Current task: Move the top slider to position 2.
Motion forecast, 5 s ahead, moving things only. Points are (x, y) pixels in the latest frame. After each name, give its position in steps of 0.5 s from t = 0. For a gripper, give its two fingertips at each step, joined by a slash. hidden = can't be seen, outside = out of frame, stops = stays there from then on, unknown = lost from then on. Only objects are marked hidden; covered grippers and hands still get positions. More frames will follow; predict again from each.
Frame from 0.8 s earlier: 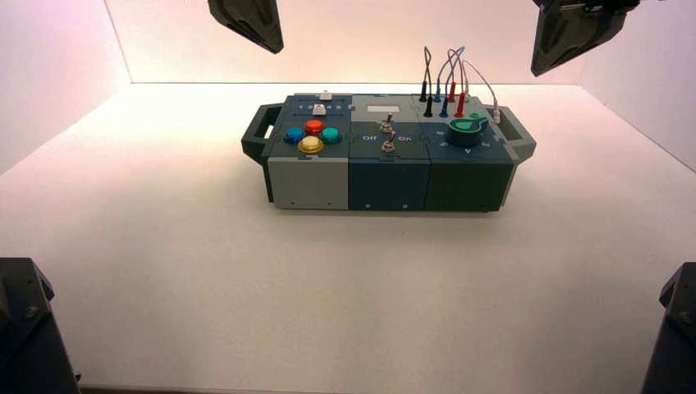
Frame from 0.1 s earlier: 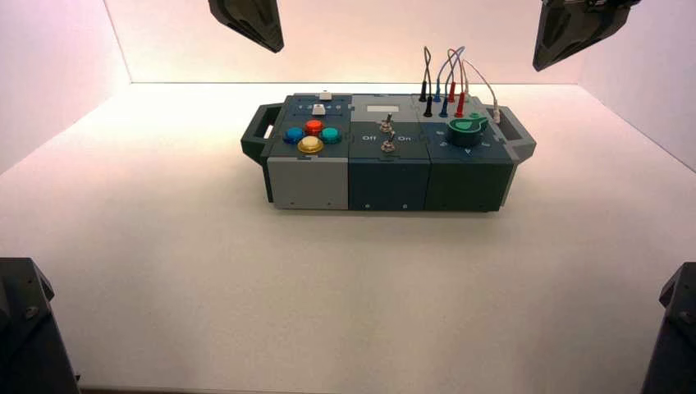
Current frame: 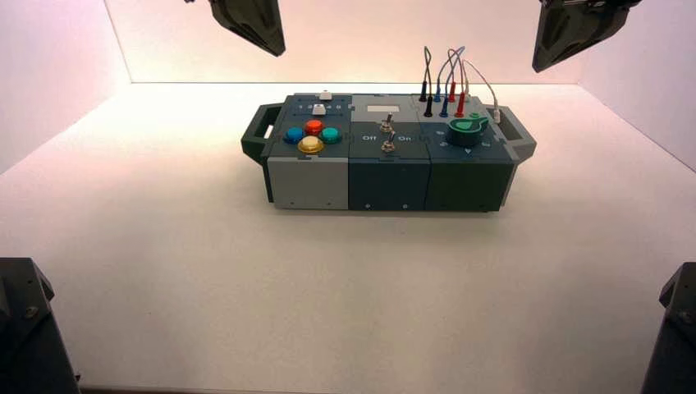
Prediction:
robot's left gripper: (275, 42)/(276, 42) (303, 31)/(303, 31) (298, 39)/(298, 39) (324, 59)/(324, 59) (334, 71)/(334, 71) (337, 81)/(337, 81) (339, 87)/(339, 87) (334, 87)/(334, 87) (330, 86)/(330, 86) (326, 86)/(326, 86) (323, 87)/(323, 87)
robot's right gripper: (544, 57)/(544, 57) (528, 40)/(528, 40) (497, 26)/(498, 26) (480, 18)/(480, 18) stops

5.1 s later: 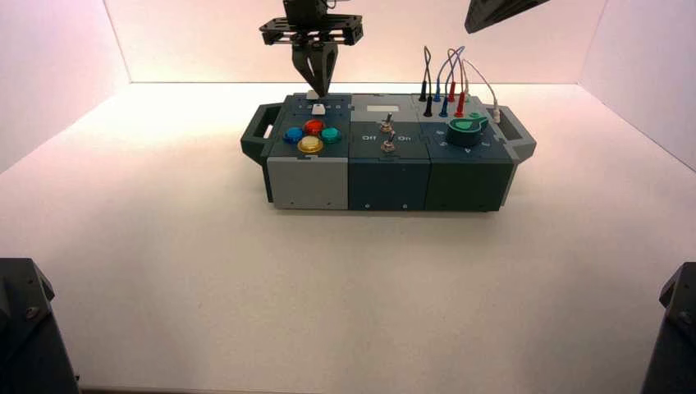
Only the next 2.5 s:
robot's left gripper: (323, 87)/(323, 87) (322, 87)/(322, 87) (322, 85)/(322, 85) (309, 49)/(309, 49) (301, 54)/(301, 54) unknown
robot's right gripper: (478, 17)/(478, 17) (478, 17)/(478, 17) (478, 17)/(478, 17) (482, 22)/(482, 22) (489, 26)/(489, 26) unknown

